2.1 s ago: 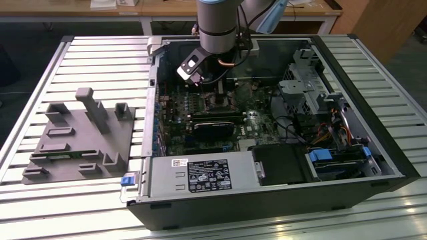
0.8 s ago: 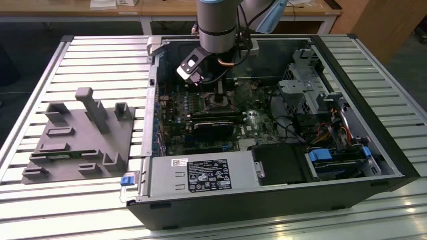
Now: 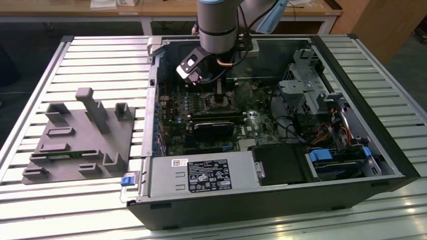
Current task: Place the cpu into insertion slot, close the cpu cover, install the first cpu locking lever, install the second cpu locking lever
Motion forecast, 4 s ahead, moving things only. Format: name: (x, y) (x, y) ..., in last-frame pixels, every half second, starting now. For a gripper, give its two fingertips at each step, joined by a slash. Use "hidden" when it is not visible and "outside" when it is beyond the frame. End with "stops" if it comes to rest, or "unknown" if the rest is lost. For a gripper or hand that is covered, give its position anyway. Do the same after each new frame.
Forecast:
gripper: (220, 105)/(220, 105) (219, 105)/(219, 104) (219, 105)/(219, 105) (219, 105)/(219, 105) (219, 105)/(219, 105) (219, 104)/(219, 104) (220, 102)/(220, 102) (220, 98)/(220, 98) (220, 96)/(220, 95)

